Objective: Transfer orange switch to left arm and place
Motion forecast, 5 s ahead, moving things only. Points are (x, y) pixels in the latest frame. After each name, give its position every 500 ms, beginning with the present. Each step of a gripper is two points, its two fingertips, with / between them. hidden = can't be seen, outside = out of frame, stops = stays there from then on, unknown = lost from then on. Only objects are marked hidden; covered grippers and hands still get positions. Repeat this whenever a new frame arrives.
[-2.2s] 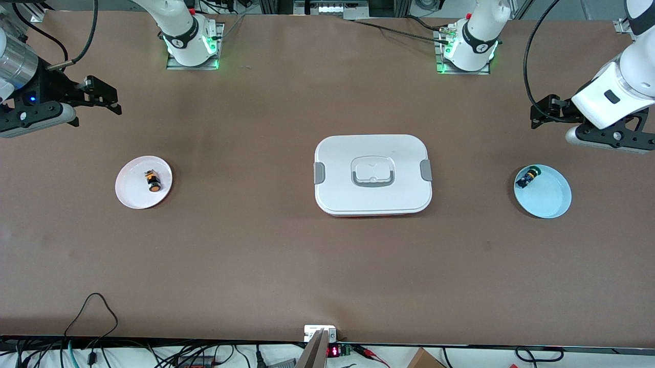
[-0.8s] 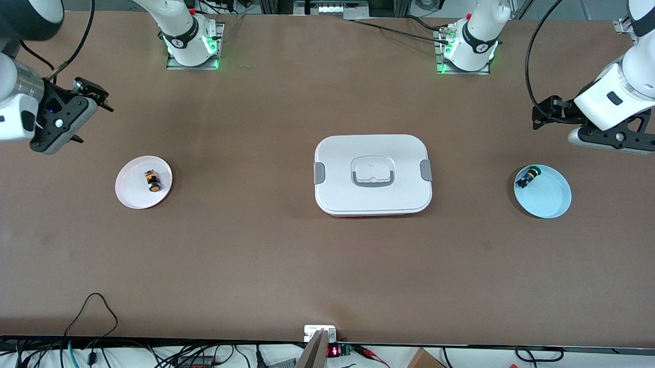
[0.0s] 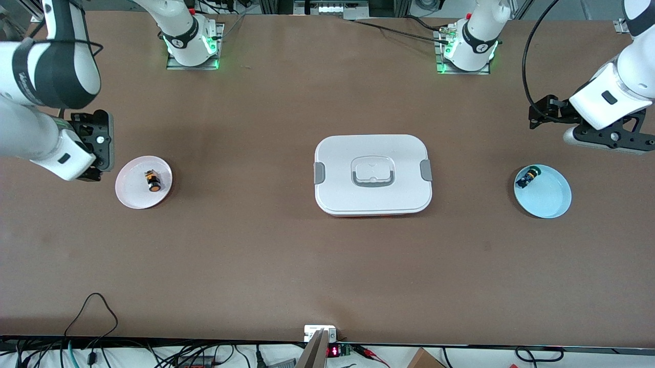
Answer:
robot's right gripper: (106, 170)/(105, 135) (132, 190)/(117, 162) (138, 192)/(125, 167) (152, 188)/(141, 164) (152, 190)/(143, 168) (147, 189)/(140, 166) (149, 190)/(141, 167) (150, 191)/(143, 168) (154, 192)/(146, 170) stops

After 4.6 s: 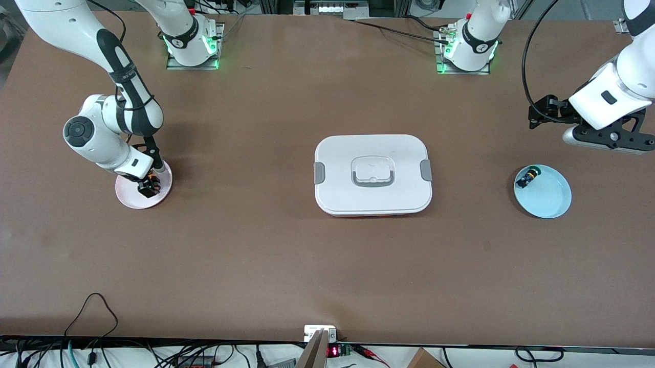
orange and black switch: (152, 181) (152, 181) (152, 181) (153, 182) (155, 186) (193, 179) (269, 160) (338, 153) (388, 148) (397, 147) (397, 147)
robot's left gripper: (532, 125)/(574, 131) (532, 125)/(574, 131) (532, 125)/(574, 131) (532, 125)/(574, 131) (532, 125)/(574, 131) (532, 125)/(574, 131) (533, 122)/(574, 128) (495, 89)/(522, 102) (450, 93)/(458, 107) (447, 120)/(442, 130) (422, 138)/(412, 146)
robot's right gripper: (155, 193)/(148, 171) (155, 192)/(148, 172) (155, 191)/(149, 175) (156, 192)/(150, 175) (153, 197)/(146, 178) (193, 191)/(189, 169) (271, 173)/(271, 148) (340, 166)/(343, 138) (389, 165)/(395, 134) (396, 165)/(402, 134) (397, 165)/(402, 134)

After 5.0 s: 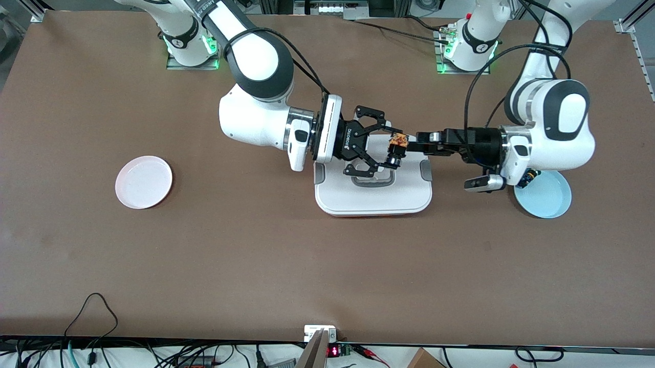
orange and black switch: (397, 147) (397, 148) (396, 149) (396, 149) (408, 154) (420, 159) (453, 167) (501, 179) (541, 190) (545, 198) (544, 202)
robot's left gripper: (420, 138)/(409, 146) (402, 142)/(397, 149) (399, 144)/(396, 148) (399, 144)/(396, 148) (400, 146)/(397, 150) (410, 146)/(412, 152) (458, 158)/(465, 165) (510, 174)/(515, 182) (548, 186)/(550, 196) (545, 194)/(545, 203) (549, 194)/(549, 206)
robot's right gripper: (397, 166)/(402, 134) (396, 166)/(402, 135) (396, 167)/(401, 136) (395, 168)/(401, 136) (375, 184)/(383, 141) (313, 192)/(311, 148) (217, 180)/(207, 140) (177, 168)/(165, 129) (125, 175)/(131, 133) (86, 160)/(107, 128) (74, 152)/(109, 136)

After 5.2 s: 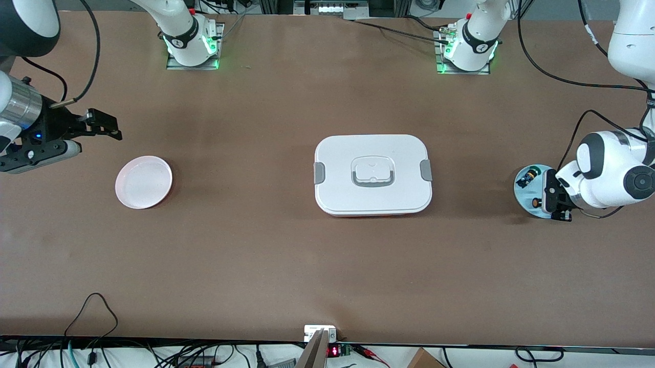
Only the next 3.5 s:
robot's left gripper: (547, 191)/(547, 209) (543, 170)/(541, 199) (540, 142)/(550, 172) (536, 132)/(569, 150) (542, 133)/(578, 147) (562, 133)/(606, 139) (558, 133)/(600, 141) (557, 134)/(599, 140)

